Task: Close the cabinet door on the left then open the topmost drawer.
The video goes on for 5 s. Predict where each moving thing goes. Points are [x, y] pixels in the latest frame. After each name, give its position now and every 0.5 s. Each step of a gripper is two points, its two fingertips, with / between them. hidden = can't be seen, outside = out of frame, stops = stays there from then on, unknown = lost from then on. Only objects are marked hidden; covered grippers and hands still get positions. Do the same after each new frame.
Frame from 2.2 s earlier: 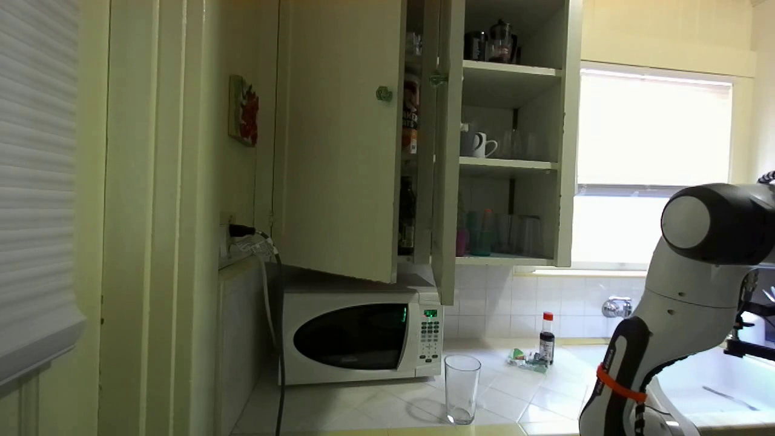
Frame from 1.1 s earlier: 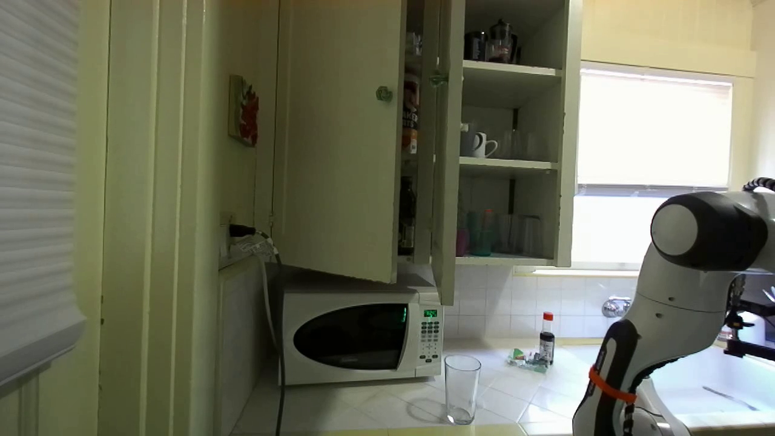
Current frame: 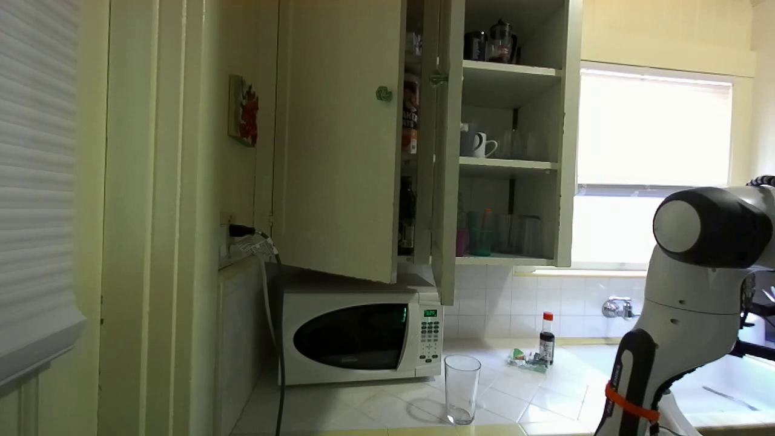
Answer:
gripper: outside outside outside outside outside outside outside [652, 429]/outside [630, 434]/outside outside outside

